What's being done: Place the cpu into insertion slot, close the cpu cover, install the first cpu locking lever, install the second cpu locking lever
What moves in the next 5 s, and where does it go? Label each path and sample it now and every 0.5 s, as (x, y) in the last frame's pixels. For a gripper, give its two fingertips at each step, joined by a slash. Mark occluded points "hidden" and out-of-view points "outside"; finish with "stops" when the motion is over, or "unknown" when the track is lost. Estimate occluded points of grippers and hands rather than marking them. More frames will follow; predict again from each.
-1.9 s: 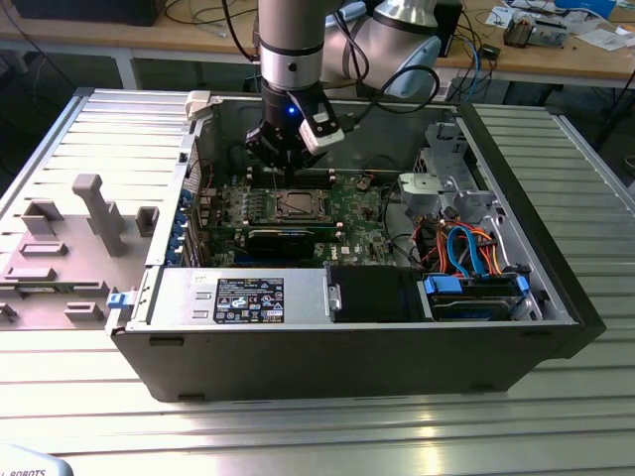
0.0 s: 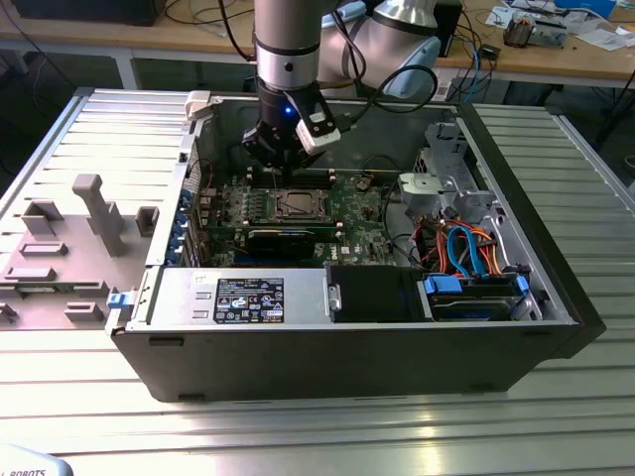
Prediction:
gripper: (287, 186)/(287, 186) (287, 186)/(286, 186) (287, 186)/(286, 186) (283, 186)/(282, 186) (279, 184)/(279, 184) (276, 181)/(275, 181) (269, 179)/(268, 179) (266, 177)/(265, 177) (265, 173)/(264, 173) (264, 168)/(264, 168) (264, 165)/(264, 165)

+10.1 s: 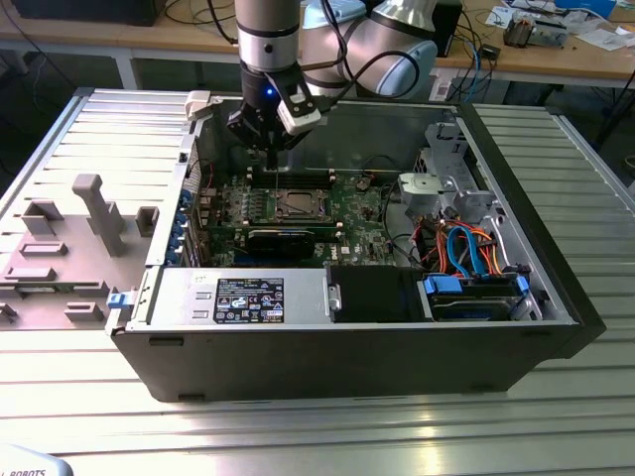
first metal cpu locking lever: (277, 174) (277, 174) (279, 174) (283, 176) (287, 177) (291, 179) stops
gripper: (273, 168)/(273, 168) (273, 169)/(273, 169) (273, 169)/(273, 169) (273, 170)/(273, 170) (273, 170)/(273, 170) (273, 171)/(273, 171) (273, 171)/(273, 171) (274, 172)/(273, 172) (277, 174)/(277, 174) (280, 178)/(280, 178) (283, 181)/(283, 181)

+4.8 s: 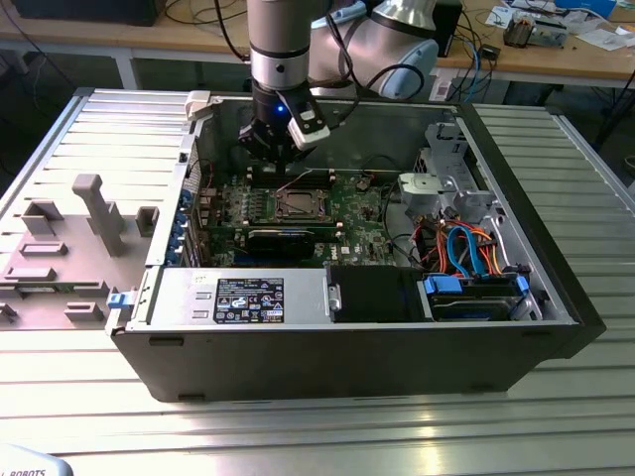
gripper: (282, 180)/(282, 180) (284, 181)/(283, 181) (284, 181)/(283, 181) (285, 183)/(285, 183) (290, 184)/(290, 184) (295, 186)/(295, 186) (300, 188)/(300, 188) (304, 190)/(304, 190) stops

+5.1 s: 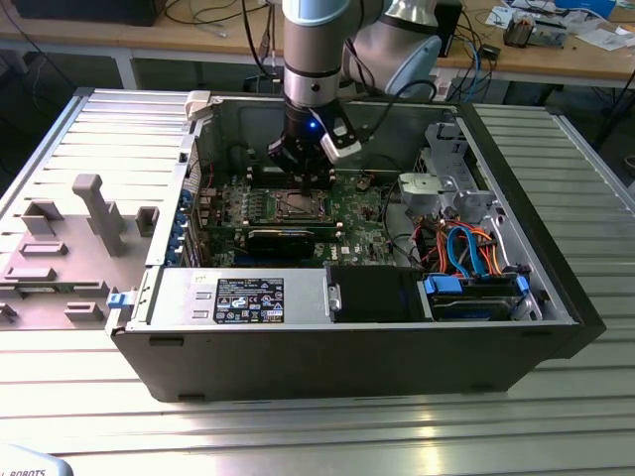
gripper: (306, 192)/(306, 192) (306, 199)/(306, 199) (307, 204)/(306, 204) (307, 198)/(307, 198) (308, 192)/(307, 192) (308, 192)/(307, 192) (308, 192)/(307, 192) (308, 195)/(308, 195) (310, 206)/(310, 206) (310, 211)/(310, 211) (304, 212)/(303, 212)

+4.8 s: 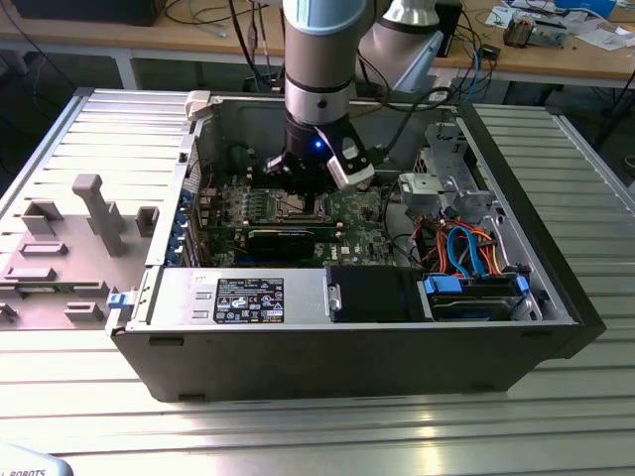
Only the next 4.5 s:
gripper: (308, 209)/(308, 209) (296, 212)/(296, 212) (286, 215)/(285, 215) (279, 218)/(279, 218) (276, 219)/(276, 219) stops

